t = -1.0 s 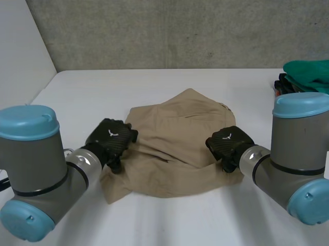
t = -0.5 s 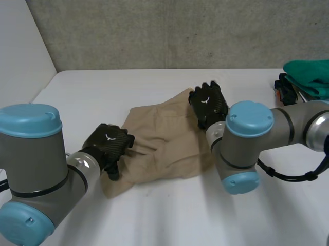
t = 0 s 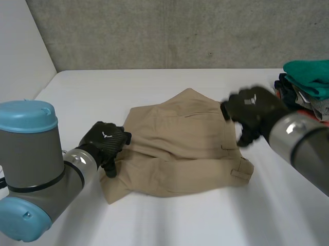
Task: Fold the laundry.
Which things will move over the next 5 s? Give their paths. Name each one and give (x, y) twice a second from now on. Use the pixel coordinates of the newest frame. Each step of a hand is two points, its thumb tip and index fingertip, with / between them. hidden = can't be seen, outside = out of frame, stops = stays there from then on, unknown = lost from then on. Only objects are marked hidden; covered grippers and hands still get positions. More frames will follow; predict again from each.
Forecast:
khaki shorts: (175, 150) (175, 150) (173, 139) (172, 121) (171, 69) (167, 36) (165, 124) (166, 158) (167, 171) (165, 170) (164, 169)
left gloved robot hand: (112, 176)/(127, 143) (107, 191)/(124, 161) (107, 166)/(118, 146) (101, 121)/(109, 109) (77, 16)/(86, 7) outside (106, 151)/(119, 134) (100, 184)/(134, 152) (117, 159)/(148, 135) (113, 128)/(128, 114) (121, 126)/(136, 109)
right gloved robot hand: (241, 144)/(226, 118) (231, 199)/(212, 172) (232, 169)/(217, 146) (237, 121)/(227, 102) (253, 24)/(252, 8) outside (226, 148)/(216, 131) (246, 193)/(224, 173) (250, 208)/(225, 187) (248, 205)/(223, 183) (245, 205)/(221, 184)

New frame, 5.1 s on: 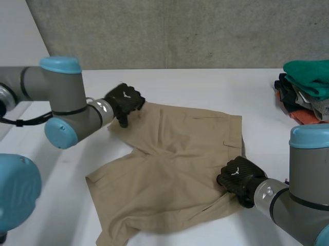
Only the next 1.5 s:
khaki shorts: (164, 169) (164, 168) (164, 167) (163, 162)
left gloved robot hand: (124, 126)/(140, 108) (129, 136)/(142, 125) (99, 150)/(116, 127) (97, 183)/(118, 152)
right gloved robot hand: (244, 205)/(221, 184) (247, 201)/(224, 179) (244, 201)/(220, 179) (234, 175)/(217, 154)

